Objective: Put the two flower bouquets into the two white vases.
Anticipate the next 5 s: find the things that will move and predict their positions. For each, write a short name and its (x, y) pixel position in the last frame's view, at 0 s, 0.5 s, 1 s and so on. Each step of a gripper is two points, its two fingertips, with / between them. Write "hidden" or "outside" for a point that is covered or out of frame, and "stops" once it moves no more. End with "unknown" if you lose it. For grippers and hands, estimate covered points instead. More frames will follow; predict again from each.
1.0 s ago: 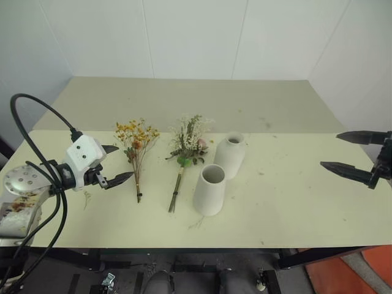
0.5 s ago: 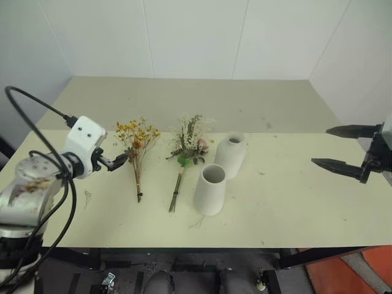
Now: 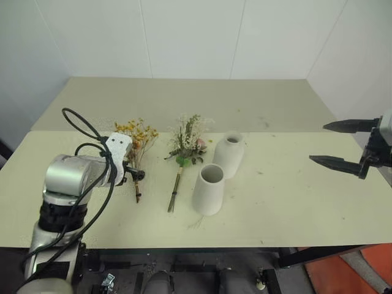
yellow dried flower bouquet: (137, 150) (137, 150) (131, 114) (134, 49) (179, 35) (233, 43) (248, 57) (253, 71) (253, 91) stops
left gripper: (145, 175)/(124, 163) (142, 173)/(129, 165) (135, 139)/(130, 138) (154, 79)/(150, 78) (199, 61)/(195, 62) (243, 78)/(238, 78) (249, 100)/(245, 99) (250, 112)/(244, 107) (237, 129)/(227, 112) (208, 144)/(198, 127) (185, 165)/(167, 158)
right gripper: (309, 157)/(323, 127) (309, 162)/(323, 133) (310, 163)/(324, 134) (314, 167)/(331, 138) (325, 172)/(345, 143) (334, 176)/(356, 148) (334, 176)/(357, 147) (334, 175)/(359, 146) (333, 172)/(357, 144) (332, 172)/(355, 145) (332, 175)/(355, 148)

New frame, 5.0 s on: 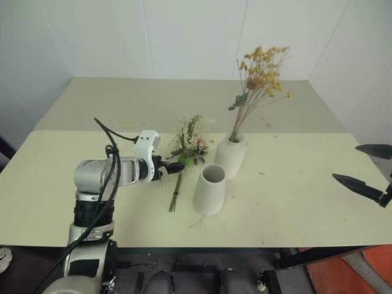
pink rose and white flower bouquet: (187, 153) (189, 154) (198, 154) (138, 62) (188, 56) (211, 57) (234, 73) (242, 88) (198, 124) (197, 133) (198, 136)
left gripper: (185, 165)/(167, 158) (198, 173)/(183, 162) (194, 171)/(189, 168) (157, 94)/(153, 94) (200, 93)/(196, 92) (222, 91)/(218, 89) (235, 119)/(231, 116) (236, 139)/(232, 135) (226, 170)/(214, 154) (194, 174)/(185, 148) (143, 167)/(139, 132)
right gripper: (332, 175)/(355, 148) (334, 174)/(356, 147) (334, 178)/(357, 151) (345, 184)/(366, 155) (326, 207)/(336, 173) (319, 209)/(329, 176) (320, 208)/(331, 175) (321, 204)/(333, 172) (319, 199)/(332, 167) (322, 196)/(334, 165) (330, 196)/(342, 165)

